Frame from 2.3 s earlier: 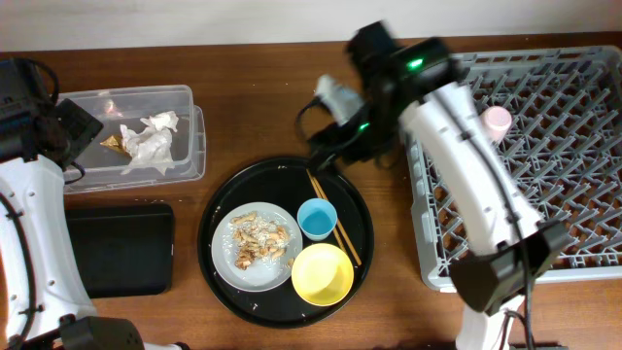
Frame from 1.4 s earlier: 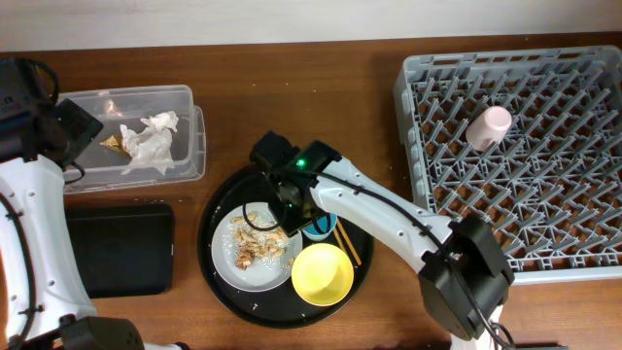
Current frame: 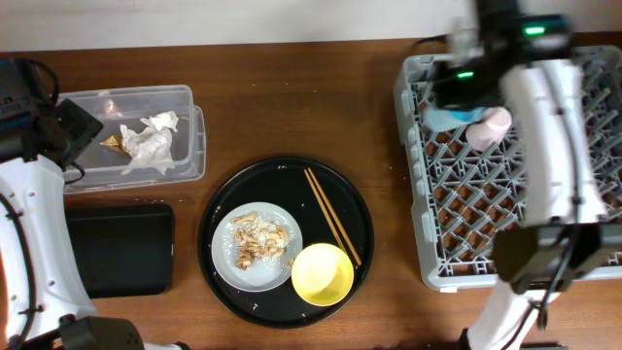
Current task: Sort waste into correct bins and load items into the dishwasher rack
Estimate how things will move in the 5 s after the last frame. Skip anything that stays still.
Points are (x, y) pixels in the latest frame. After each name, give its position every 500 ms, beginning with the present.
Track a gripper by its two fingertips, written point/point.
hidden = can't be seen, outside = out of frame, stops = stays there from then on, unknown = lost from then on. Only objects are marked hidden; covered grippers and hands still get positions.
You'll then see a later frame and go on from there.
blue cup: (451, 116) (571, 89) (543, 90) (536, 93) (543, 91) (541, 86) (529, 89) (534, 108) (533, 124) stops
robot's right gripper: (444, 101)/(444, 101) (587, 74)/(587, 74) (547, 78)/(547, 78) (542, 94)/(542, 94) (560, 102)/(560, 102) (534, 84)/(534, 84) (531, 96)/(531, 96) (551, 121)/(552, 123) (596, 96)/(599, 105) (494, 75)/(504, 81) (281, 220)/(305, 196)

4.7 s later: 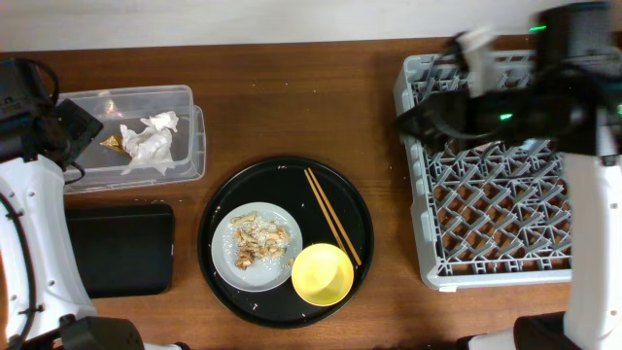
yellow bowl: (322, 274) (322, 274) (322, 274) (322, 274) (322, 274) (322, 274) (322, 274) (323, 273) (326, 271) (380, 236) (507, 151)
robot's right gripper: (400, 123)/(423, 119) (254, 257)/(274, 235) (277, 256)/(300, 240) (311, 262)/(337, 246) (301, 272)/(325, 259) (288, 269)/(310, 254) (281, 290)/(303, 277) (288, 287)/(304, 278) (292, 288)/(294, 287) (308, 256)/(308, 256) (483, 132)/(484, 132)

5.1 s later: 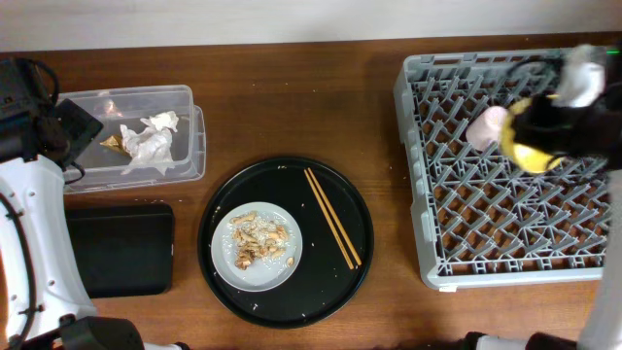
yellow bowl: (533, 134) (538, 123) (540, 135) (560, 146) (559, 166) (558, 171) (558, 171) (566, 163) (561, 184) stops
robot's right gripper: (513, 123)/(513, 123) (538, 109)/(538, 109) (543, 123)/(543, 123) (567, 147)/(567, 148) (602, 163)/(599, 174) (591, 148)/(591, 148) (558, 161)/(559, 161) (594, 176)/(594, 176) (617, 172)/(617, 172) (566, 172)/(567, 172) (565, 172)/(565, 172)

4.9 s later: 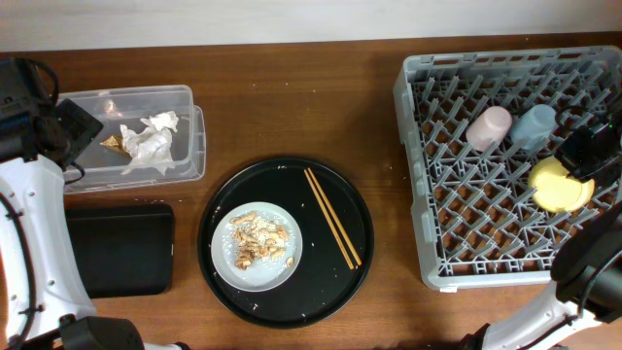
wooden chopstick: (334, 216) (334, 216) (334, 216) (334, 216) (334, 216) (334, 216) (329, 218) (324, 224) (322, 228) stops
wooden chopstick: (328, 219) (328, 219) (328, 219) (328, 219) (328, 219) (328, 219) (324, 220) (319, 224) (316, 228) stops
robot's right gripper: (565, 173)/(566, 173) (579, 152)/(579, 152) (590, 117)/(591, 117) (398, 130)/(428, 129) (329, 206)/(345, 196) (334, 219)/(347, 213) (332, 220)/(343, 215) (337, 228)/(343, 225) (316, 231)/(332, 224) (317, 232)/(332, 225) (321, 229)/(335, 223)

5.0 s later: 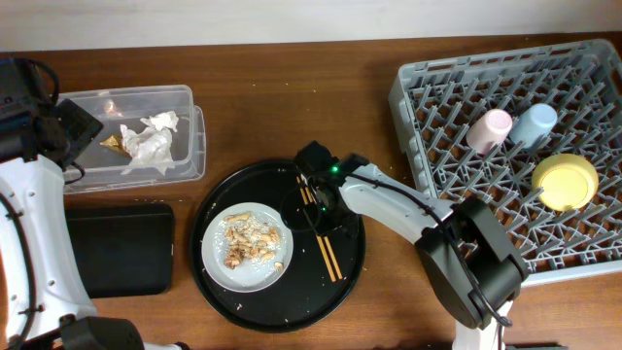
wooden chopstick: (322, 228) (331, 229) (381, 181) (446, 116) hidden hidden hidden hidden hidden hidden hidden
wooden chopstick: (316, 228) (318, 231) (319, 231) (319, 231) (319, 231) (319, 231) (319, 231) (319, 235) (324, 236) (405, 132) hidden
robot's right gripper: (321, 229)/(334, 222) (330, 229)/(330, 229) (363, 160)/(363, 160) (448, 114)/(449, 114) (428, 131)/(439, 131) (327, 178)/(358, 167) (309, 228)/(325, 223) (316, 233)/(327, 230) (325, 241)/(325, 241) (396, 108)/(397, 108) (443, 115)/(447, 115)

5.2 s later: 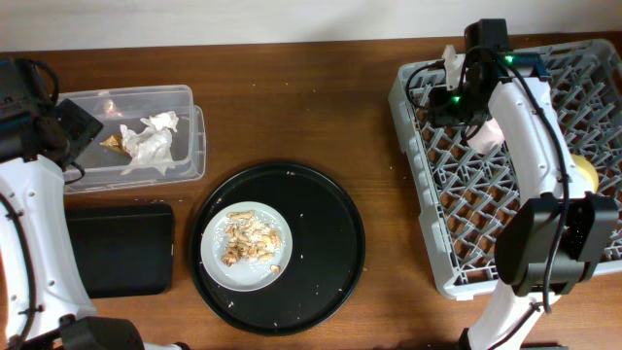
robot's left gripper: (41, 173)/(80, 129) (41, 173)/(80, 129) (41, 173)/(80, 129) (41, 173)/(80, 129) (41, 173)/(80, 129) (41, 173)/(80, 129) (41, 173)/(80, 129) (110, 166)/(139, 122) (242, 170)/(285, 154) (264, 179)/(311, 172) (317, 203)/(366, 224)
robot's right gripper: (428, 118)/(452, 116) (407, 150)/(430, 148) (414, 167)/(421, 166) (414, 158)/(419, 158) (402, 147)/(424, 151) (418, 94)/(466, 105) (531, 101)/(583, 127) stops

